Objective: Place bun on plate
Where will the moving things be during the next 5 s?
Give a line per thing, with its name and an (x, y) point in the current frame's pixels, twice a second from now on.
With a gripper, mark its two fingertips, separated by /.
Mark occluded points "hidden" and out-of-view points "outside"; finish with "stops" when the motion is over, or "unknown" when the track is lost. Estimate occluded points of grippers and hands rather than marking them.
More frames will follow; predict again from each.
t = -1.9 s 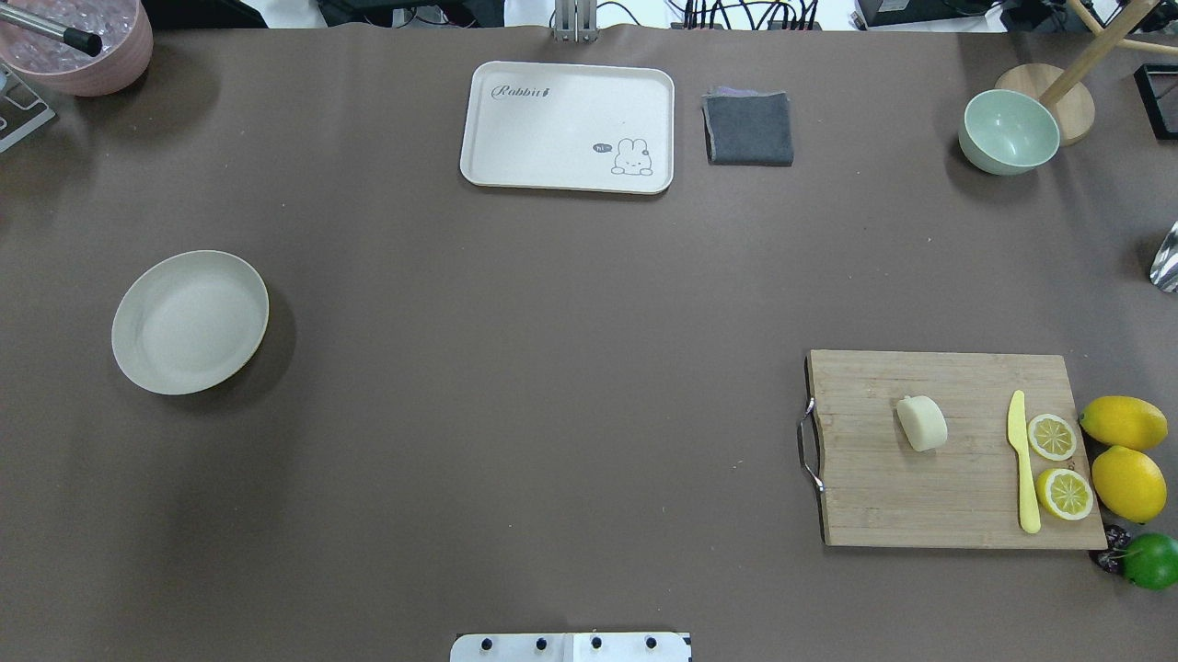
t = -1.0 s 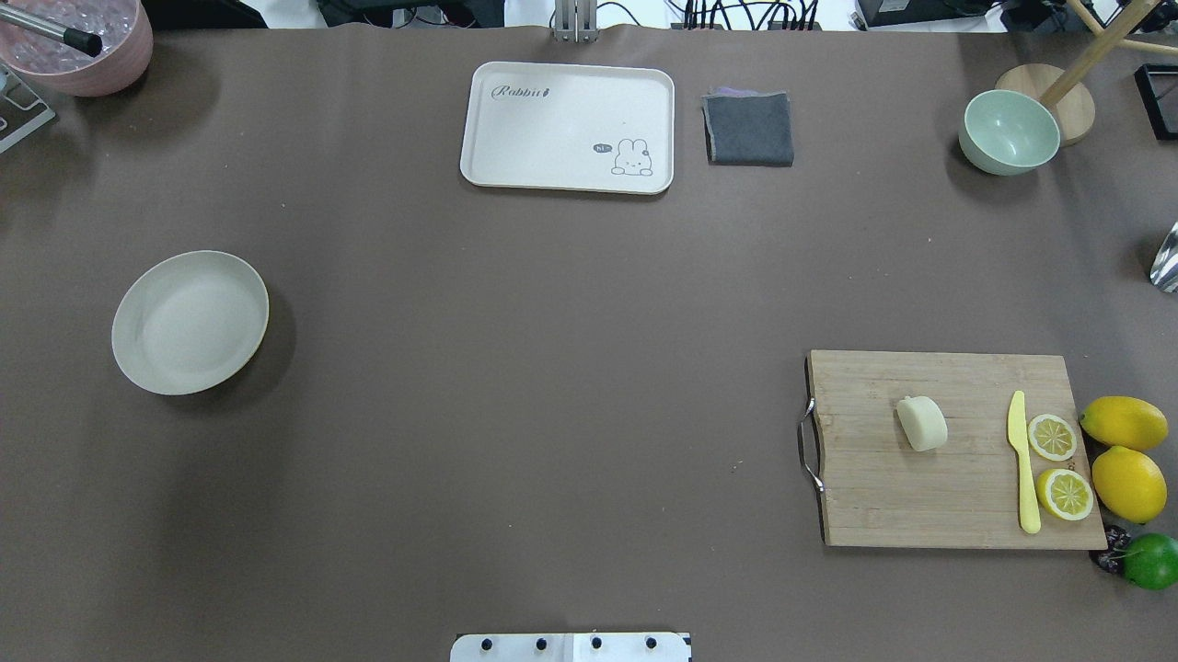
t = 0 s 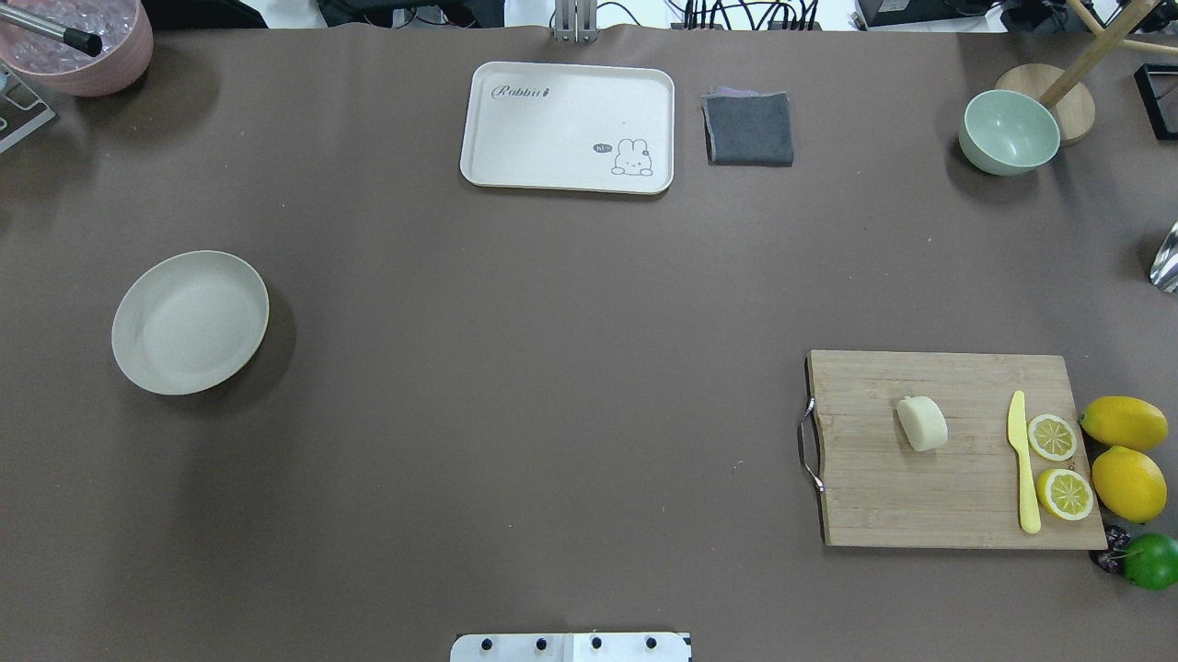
round white plate: (190, 322) (190, 322) (190, 322) (192, 323) (194, 323) (239, 314) (340, 292) (442, 270) (499, 297) (548, 332) (583, 358)
robot's left gripper: outside outside (12, 226)/(72, 243) (59, 272)/(113, 287) (103, 306)/(148, 317) (145, 324)/(151, 325) (207, 280)/(209, 280) (366, 272)/(368, 271) (475, 310)/(478, 309) (510, 349)/(512, 349) (506, 363)/(509, 363)

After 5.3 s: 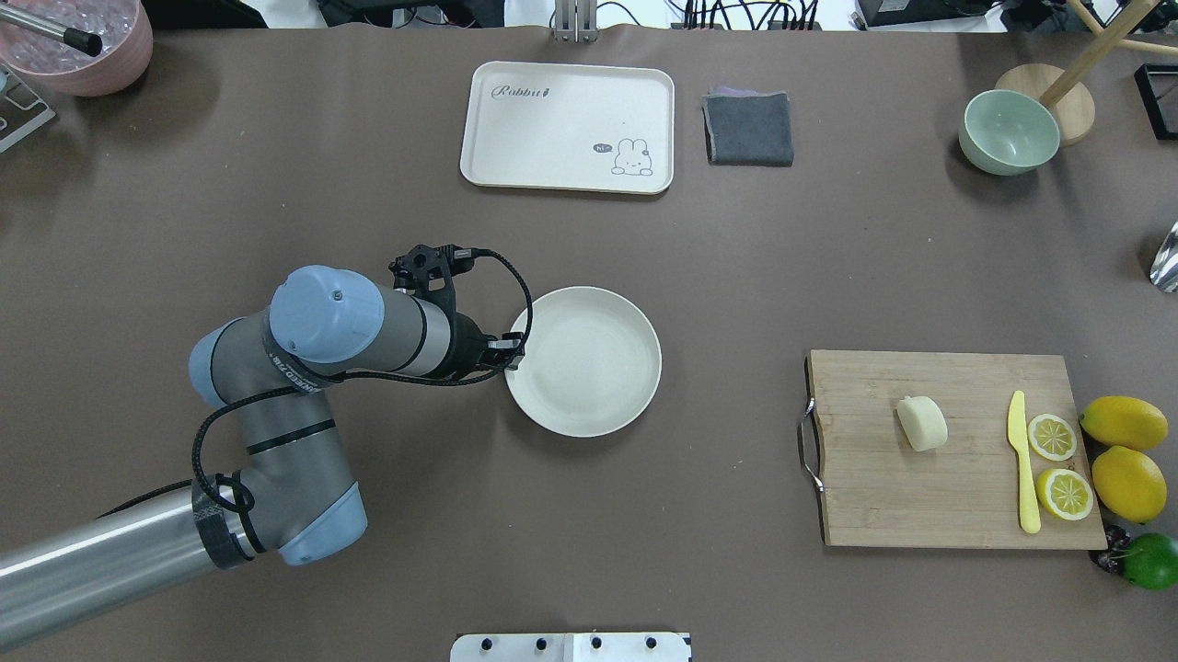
small white bun: (922, 423) (922, 423) (922, 423) (922, 423) (922, 423) (922, 423) (922, 423) (922, 423) (881, 403) (803, 371) (683, 341)
robot's left gripper: (507, 363)/(510, 363) (469, 353)/(520, 347) (339, 285)/(399, 281) (102, 196)/(166, 206) outside/(33, 197) outside/(21, 194) stops
robot's right gripper: outside outside (1092, 211)/(1166, 217) (984, 236)/(1058, 247) (919, 309)/(993, 310) (884, 379)/(954, 372) (891, 418)/(957, 407) (895, 432)/(947, 426) (892, 430)/(911, 428) (793, 378)/(799, 378) (651, 335)/(657, 336)

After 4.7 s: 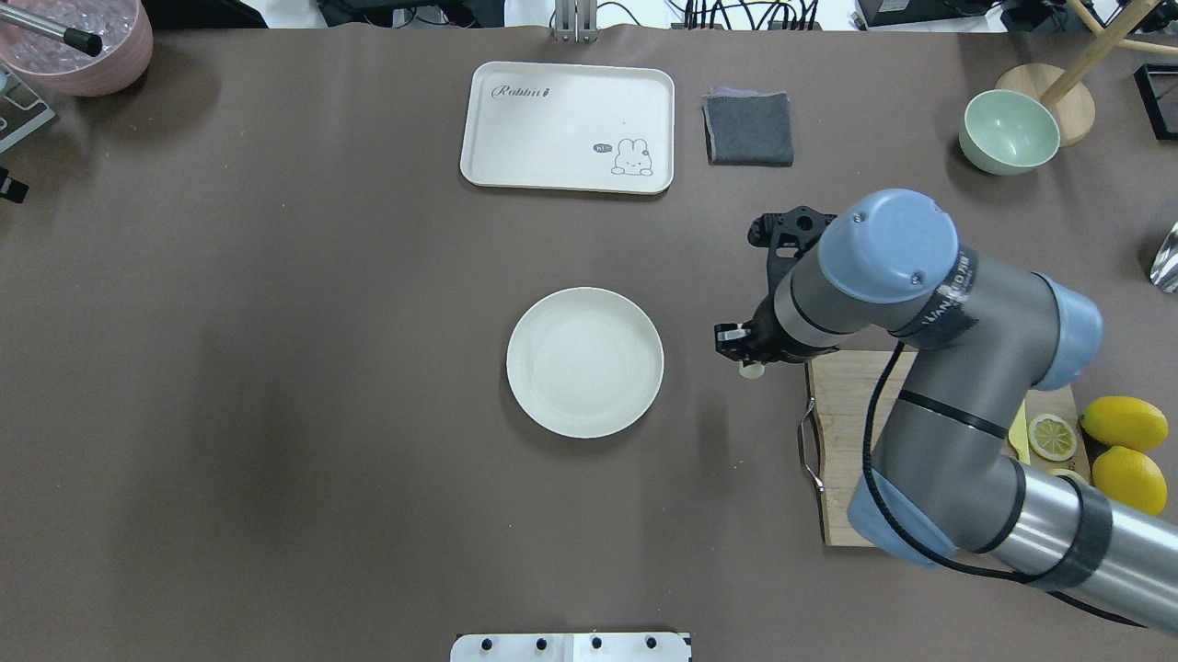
small white bun: (753, 353) (631, 332) (594, 354) (574, 379) stops
robot's left gripper: outside/(17, 193) outside/(12, 195) outside/(10, 197) outside/(10, 198) outside/(9, 199) outside outside outside outside stops
robot's right gripper: (732, 355)/(739, 356) (606, 339)/(613, 339) (573, 367)/(592, 367) (545, 370)/(612, 372) (550, 358)/(620, 360) (621, 289)/(692, 293) (859, 199)/(934, 195) outside outside outside outside

